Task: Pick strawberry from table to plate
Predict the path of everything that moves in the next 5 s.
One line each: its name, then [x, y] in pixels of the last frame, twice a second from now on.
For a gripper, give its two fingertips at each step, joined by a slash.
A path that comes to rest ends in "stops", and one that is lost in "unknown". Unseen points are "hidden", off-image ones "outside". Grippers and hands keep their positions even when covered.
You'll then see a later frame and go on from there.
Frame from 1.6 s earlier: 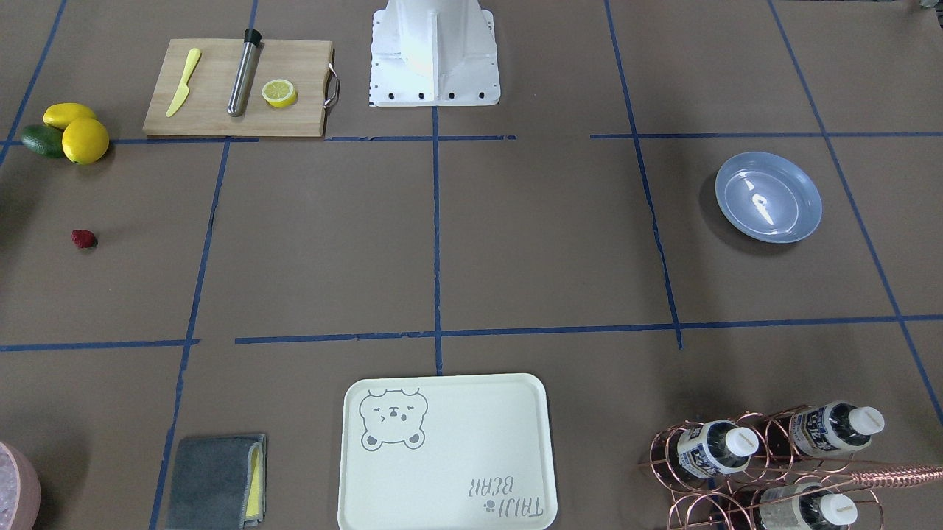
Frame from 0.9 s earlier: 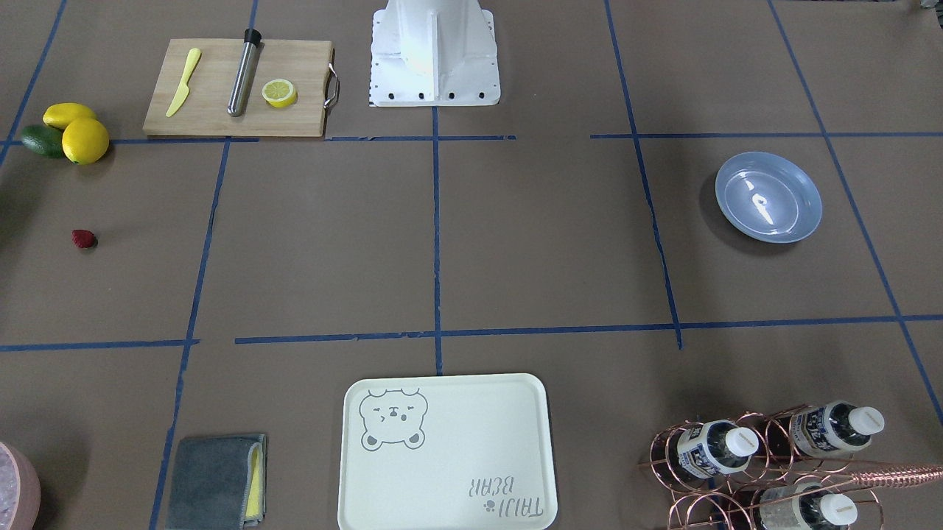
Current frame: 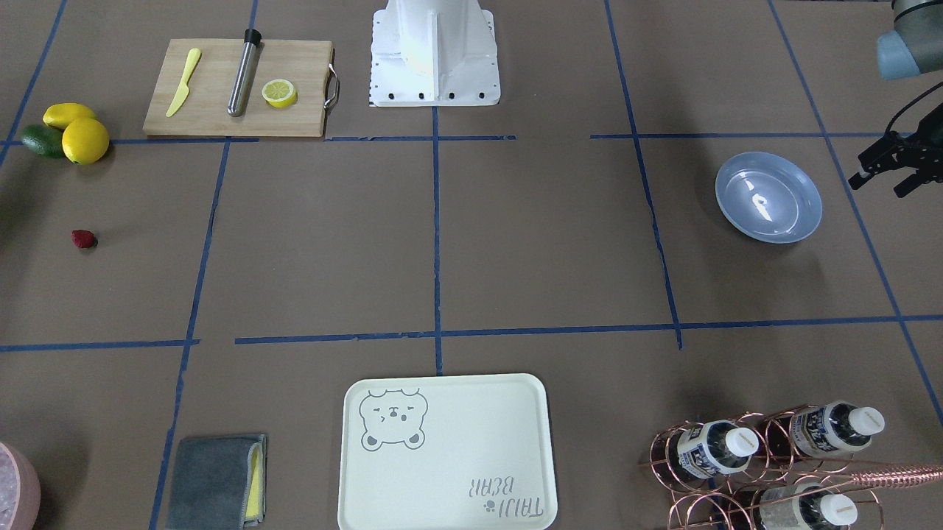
blue plate: [768, 197] [768, 197] [768, 197] [768, 197] [769, 197] [769, 197] [767, 197] [766, 206] [678, 231] [588, 241] [491, 220]
robot's left gripper: [896, 194]/[853, 186] [865, 201]/[825, 196] [836, 205]/[799, 201] [821, 206]/[795, 203] [815, 206]/[800, 204] [812, 205]/[806, 204] [811, 200]/[807, 200] [822, 202]/[819, 202] [779, 228]/[777, 228] [622, 228]/[621, 228] [518, 205]/[516, 206]

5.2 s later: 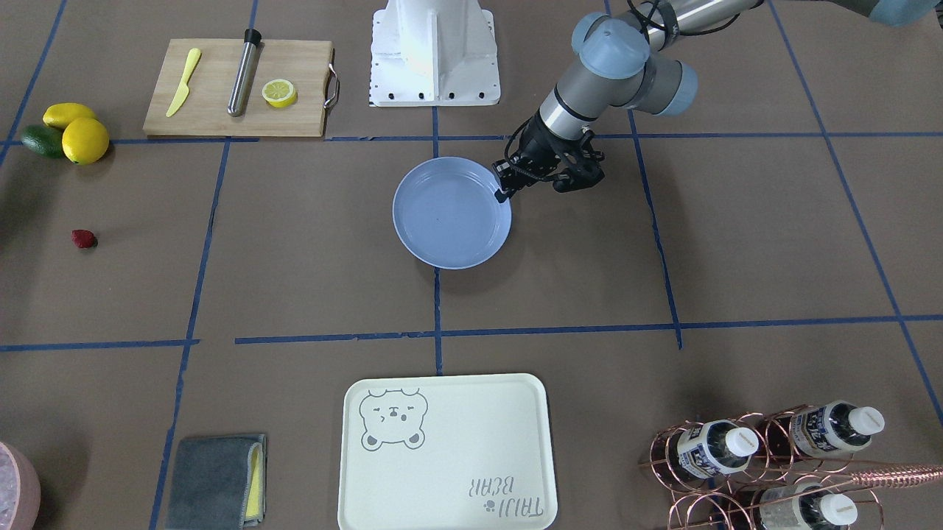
robot's left gripper: [503, 198]/[501, 198] [491, 197]/[489, 197] [510, 193]/[481, 198] [554, 212]/[513, 217] [623, 224]/[574, 228] [698, 226]/[641, 229] [754, 225]/[695, 224] stops
robot's right gripper: outside outside outside outside outside [23, 253]/outside [81, 240]/[27, 245] [109, 238]/[57, 242] [106, 241]/[58, 244] [101, 244]/[71, 246] [97, 244]/[80, 245]

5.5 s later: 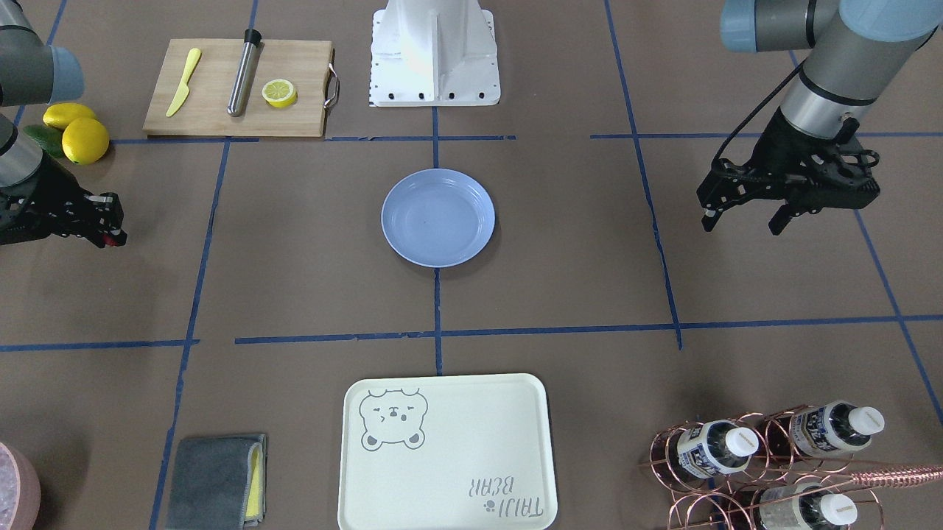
red strawberry: [109, 240] [196, 242] [307, 222] [405, 205] hidden hidden hidden hidden [438, 219] stops
robot's left gripper: [770, 231]/[708, 227] [831, 245]/[765, 238] [887, 258]/[817, 250] [893, 261]/[823, 253] [892, 261]/[823, 254] [892, 264]/[823, 257] [892, 266]/[823, 259] [900, 267]/[830, 260] [914, 265]/[844, 258] outside/[907, 249] outside
robot's right gripper: [124, 243]/[106, 245] [212, 246]/[195, 247] [344, 215]/[327, 216] [417, 212]/[400, 212] [436, 219]/[420, 218] [443, 221]/[426, 220] [449, 225]/[433, 225] [455, 223]/[421, 222] [428, 216]/[375, 212] [305, 226]/[242, 229] [103, 241]/[29, 252]

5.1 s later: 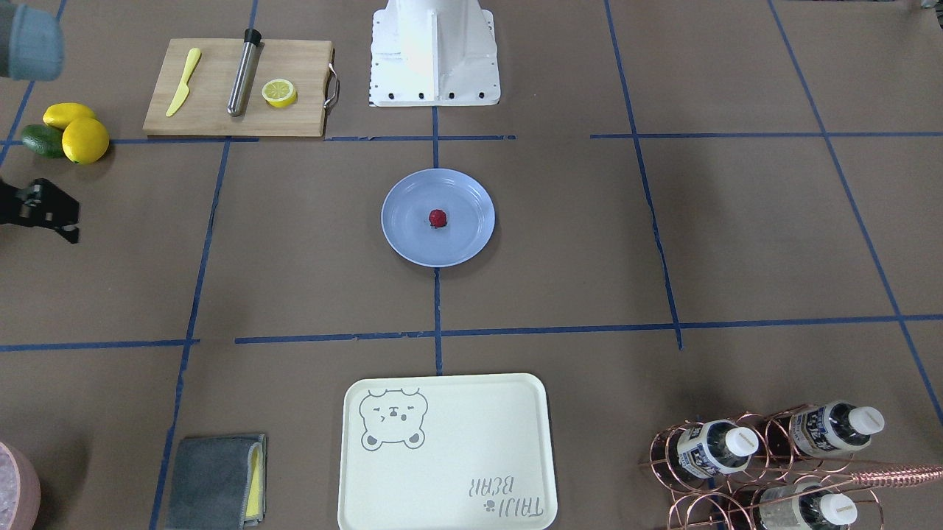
robot's right gripper: [74, 239]/outside outside outside outside outside outside outside outside stops

